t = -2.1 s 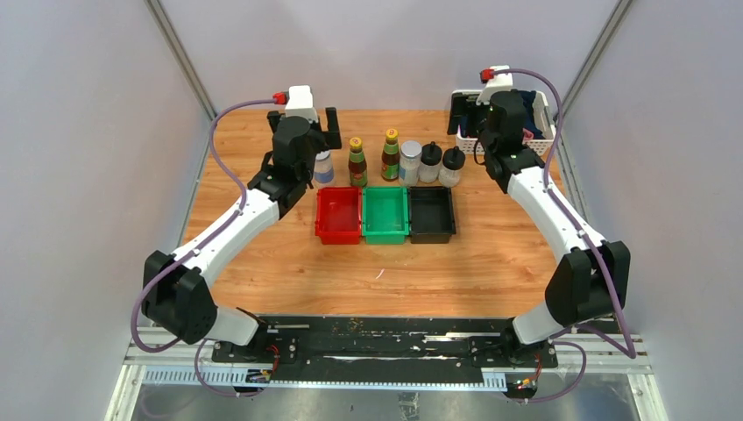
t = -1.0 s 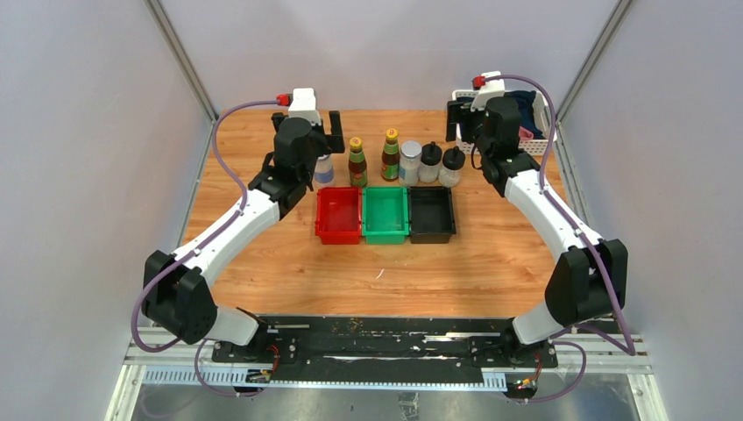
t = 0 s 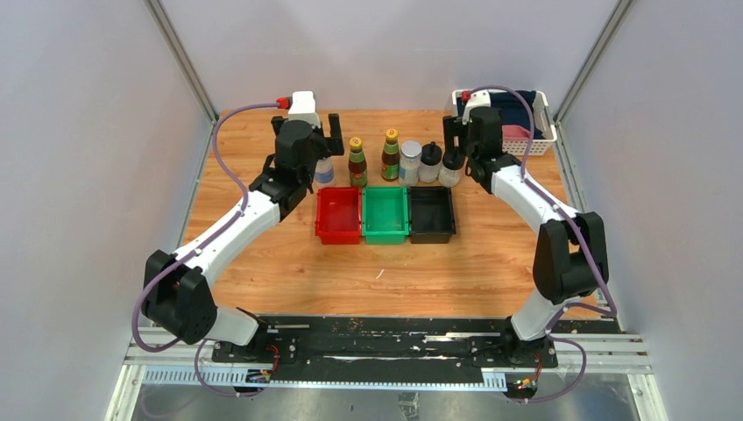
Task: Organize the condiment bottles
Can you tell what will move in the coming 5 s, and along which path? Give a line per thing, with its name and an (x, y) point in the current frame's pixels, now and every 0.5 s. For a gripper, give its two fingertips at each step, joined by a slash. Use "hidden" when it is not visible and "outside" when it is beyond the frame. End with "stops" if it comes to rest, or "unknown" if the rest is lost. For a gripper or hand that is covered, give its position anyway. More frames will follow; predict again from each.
clear shaker bottle with black cap: (452, 166) (452, 166) (452, 166) (452, 166) (452, 166) (452, 166) (452, 166) (453, 166) (455, 163) (458, 153) (452, 148)
robot's left gripper: (300, 131)/(336, 130) (302, 134)/(338, 132) (303, 134)/(338, 132) (303, 135)/(338, 133) (303, 135)/(338, 133) (303, 135)/(338, 133) (304, 137)/(339, 134) (305, 142)/(340, 138) (309, 146)/(344, 142) (314, 150)/(348, 146) (313, 156)/(348, 150)
robot's right gripper: (453, 137)/(485, 132) (445, 147)/(475, 144) (443, 154)/(471, 151) (444, 155)/(472, 153) (443, 158)/(471, 156) (444, 156)/(464, 155) (444, 157)/(464, 155) (445, 156)/(465, 154) (447, 154)/(467, 152) (451, 141)/(473, 139) (446, 138)/(468, 135)

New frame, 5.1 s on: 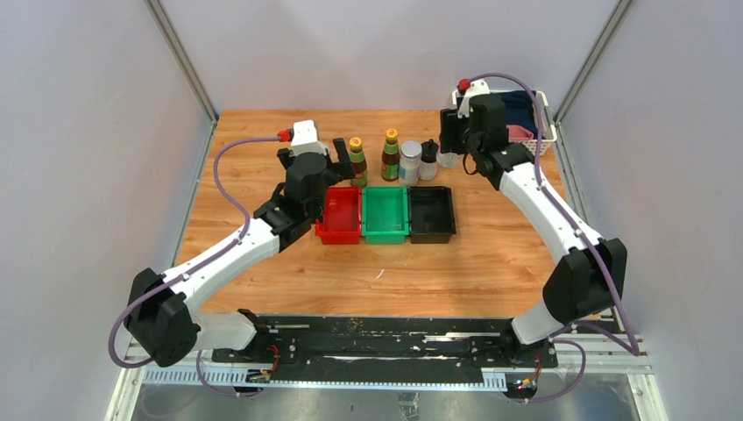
clear shaker bottle with black cap: (449, 147) (442, 169) (437, 194) (434, 204) (431, 206) (430, 208) (430, 212) (431, 215) stops
robot's left gripper: (311, 158)/(346, 152) (307, 162)/(343, 154) (309, 166)/(343, 158) (309, 170)/(344, 162) (308, 171)/(343, 164) (308, 173)/(342, 165) (308, 174)/(342, 166) (309, 175)/(343, 167) (310, 176)/(345, 168) stops
robot's right gripper: (442, 137)/(465, 133) (421, 166)/(444, 159) (423, 182)/(446, 175) (420, 190)/(443, 183) (419, 191)/(441, 184) (416, 195)/(439, 188) (417, 198)/(439, 192) (419, 202)/(440, 196) (419, 206)/(441, 201) (418, 210)/(439, 205) (418, 211)/(440, 207)

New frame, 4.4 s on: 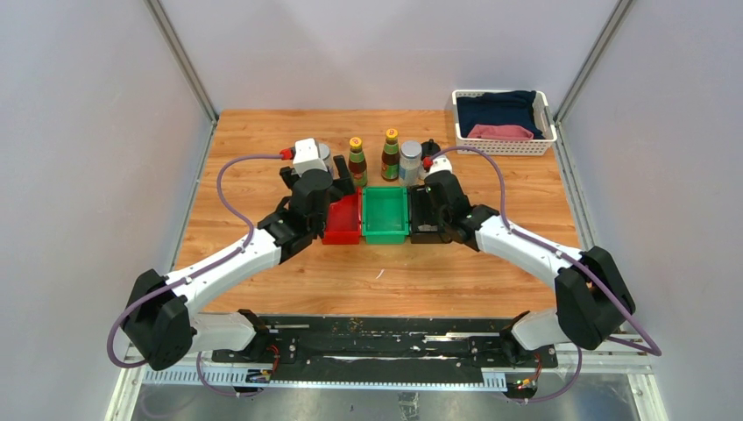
robot's right gripper: (418, 210)/(440, 205) (418, 211)/(440, 206) (418, 211)/(439, 207) (418, 209)/(439, 205) (420, 212)/(442, 208) (421, 213)/(443, 210) (421, 213)/(443, 210) (418, 214)/(447, 209) (416, 201)/(445, 196) (427, 153)/(458, 153) (428, 139)/(456, 140)

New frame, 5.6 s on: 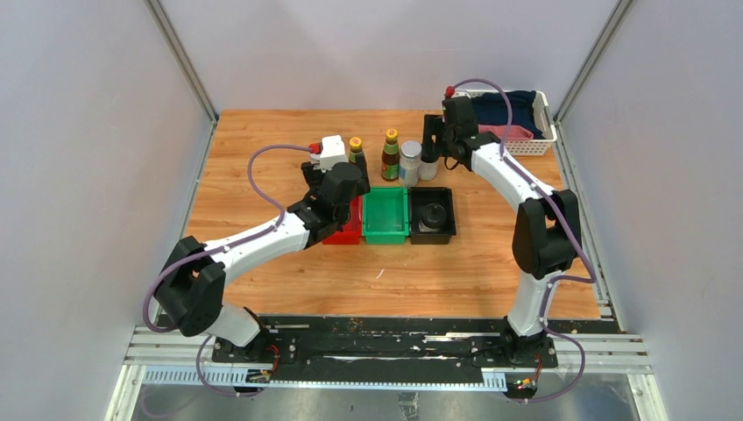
robot's left gripper: (324, 175)/(358, 170) (324, 175)/(358, 170) (325, 177)/(359, 172) (329, 177)/(362, 171) (330, 176)/(364, 171) (334, 175)/(367, 170) (337, 176)/(371, 172) stops

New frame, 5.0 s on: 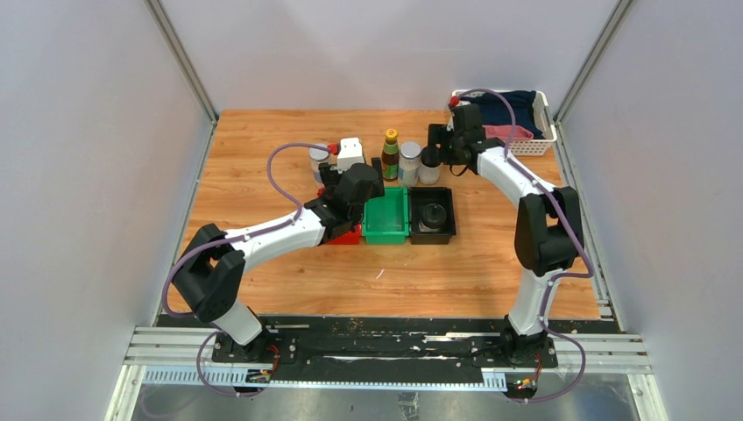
robot's right gripper: (428, 157)/(454, 158) (438, 156)/(464, 158) (443, 155)/(469, 157) (439, 150)/(465, 151) (433, 152)/(459, 151) (432, 155)/(458, 152) (430, 154)/(456, 150) (429, 153)/(455, 149) (431, 154)/(449, 151) stops

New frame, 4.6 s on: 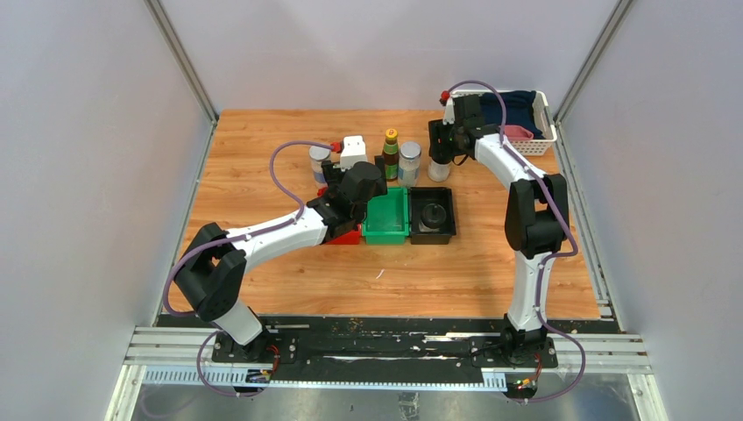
clear shaker bottle with black cap: (440, 162) (439, 163) (441, 157) (442, 157) (441, 165) (440, 173) (438, 178) (436, 181) (434, 183) (432, 186) (430, 188)
robot's right gripper: (430, 154)/(449, 151) (429, 155)/(448, 152) (429, 153)/(448, 149) (434, 142)/(454, 138) (432, 142)/(454, 136) (426, 164)/(447, 157) (426, 169)/(447, 162) (423, 171)/(445, 165) (421, 174)/(442, 167) (419, 177)/(440, 170) (418, 180)/(438, 174)

